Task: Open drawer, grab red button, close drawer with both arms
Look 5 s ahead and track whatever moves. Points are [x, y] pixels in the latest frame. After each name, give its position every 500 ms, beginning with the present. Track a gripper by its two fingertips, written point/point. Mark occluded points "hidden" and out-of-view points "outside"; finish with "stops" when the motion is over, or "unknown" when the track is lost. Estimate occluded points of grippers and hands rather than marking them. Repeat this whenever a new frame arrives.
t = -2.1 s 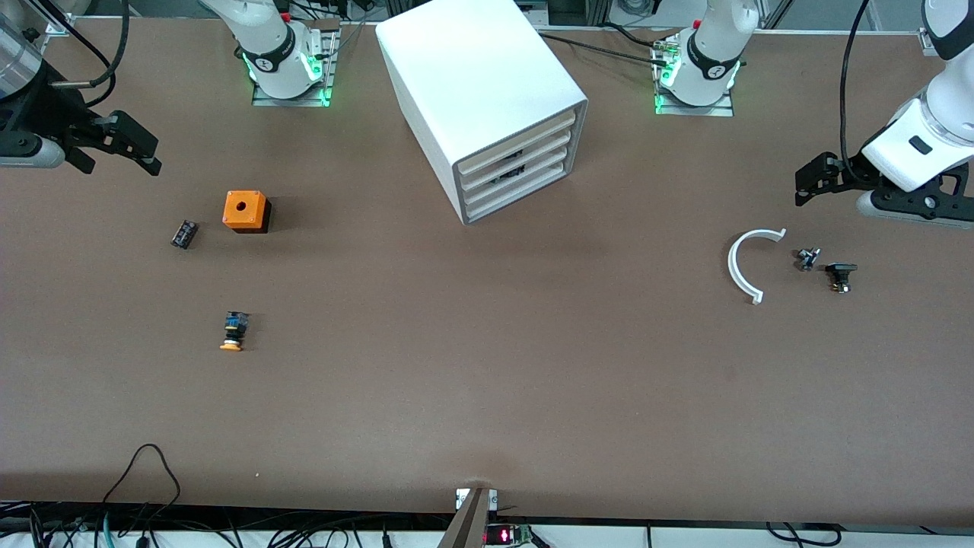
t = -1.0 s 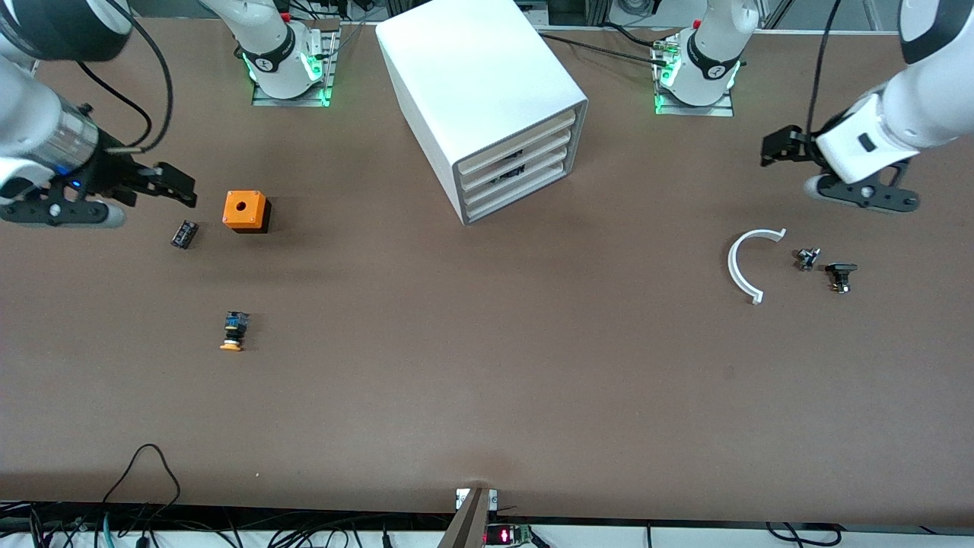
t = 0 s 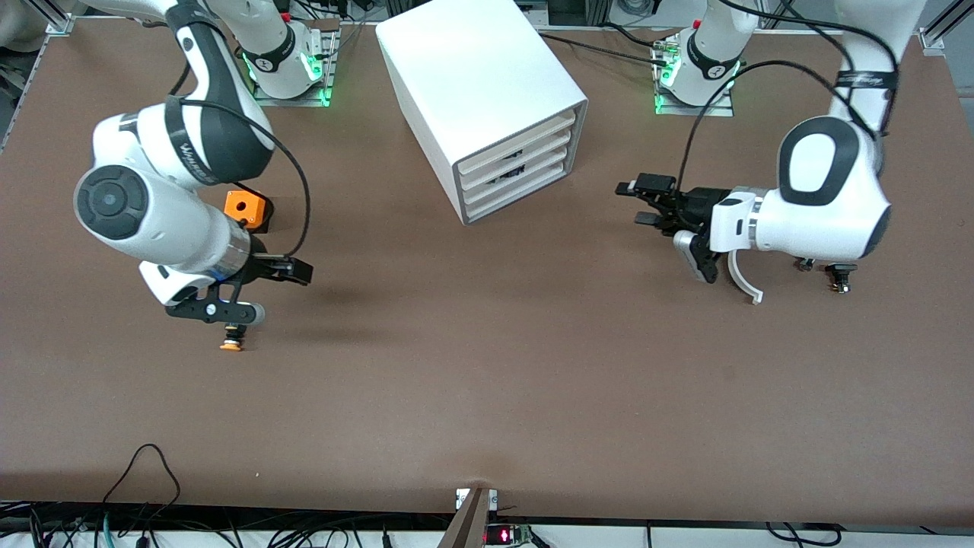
red push button: hidden hidden hidden hidden hidden hidden [524, 184] [544, 213] [546, 218] stops
white drawer: [495, 126] [495, 126] [495, 126] [495, 126] [495, 126] [497, 130] [514, 155] [533, 182] [536, 186] stops
robot's left gripper: [619, 189]/[636, 216] [575, 176]/[583, 198] [557, 157]/[562, 176] [542, 146]/[545, 163] [536, 145]/[538, 154] [537, 150]/[537, 154] [562, 186]/[563, 190] [578, 210]/[579, 214] [585, 216]/[586, 224] [629, 214]/[635, 236] [665, 218]/[690, 238]
robot's right gripper: [252, 275]/[301, 280] [315, 263]/[362, 278] [349, 262]/[392, 285] [369, 260]/[410, 286] [386, 259]/[426, 286] [404, 256]/[443, 284] [427, 259]/[464, 289] [469, 253]/[501, 286] [511, 218]/[537, 254] [532, 201]/[555, 237] [541, 196]/[563, 231]

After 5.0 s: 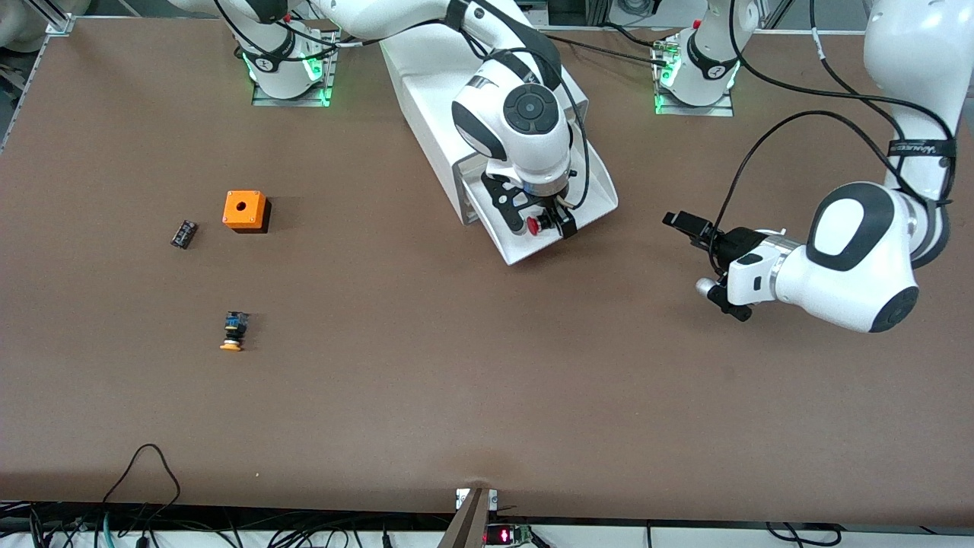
red push button: [546, 221] [546, 220] [549, 219] [532, 236] [499, 264] [433, 298] [368, 332] [325, 346] [295, 353] [285, 354] [286, 350]
white drawer: [537, 189] [537, 189] [537, 189] [537, 189] [537, 189] [537, 189] [537, 189] [533, 182] [515, 158] [499, 134] [495, 127]
robot's left gripper: [666, 218]/[692, 238] [698, 227]/[744, 247] [734, 248]/[789, 267] [720, 253]/[776, 261] [672, 287]/[720, 280] [602, 289]/[643, 276] [571, 260]/[610, 245] [550, 244]/[588, 230] [532, 217]/[571, 204] [514, 194]/[553, 183] [508, 182]/[546, 171]
robot's right gripper: [541, 196]/[563, 231] [547, 204]/[559, 223] [553, 207]/[562, 222] [551, 214]/[563, 229] [505, 250]/[519, 264] [444, 289]/[461, 300] [367, 317]/[387, 323] [320, 329]/[339, 333] [291, 337]/[309, 340] [279, 341]/[297, 343] [281, 339]/[297, 339]

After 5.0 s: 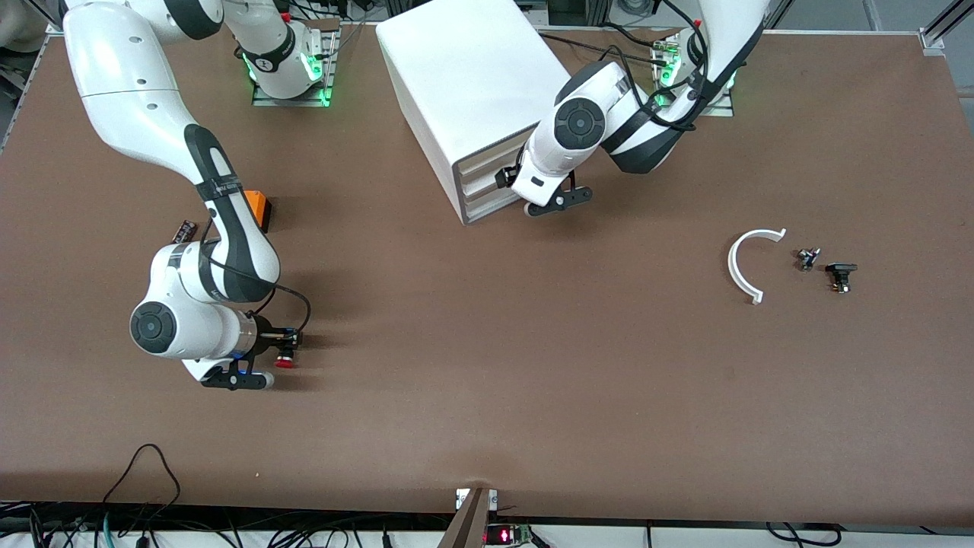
robot's left gripper: [507, 182]/[546, 170] [509, 177]/[548, 165] [554, 206]/[596, 194] [645, 231]/[697, 228] [778, 228]/[837, 235] [827, 205]/[890, 213] [808, 194]/[870, 203] stops
robot's right gripper: [281, 338]/[297, 339] [283, 332]/[300, 333] [269, 335]/[306, 336] [241, 344]/[284, 345] [209, 334]/[258, 333] [178, 303]/[231, 301] [131, 269]/[186, 271] [107, 225]/[166, 229] [103, 195]/[163, 200] [108, 184]/[169, 187] [105, 184]/[166, 187]

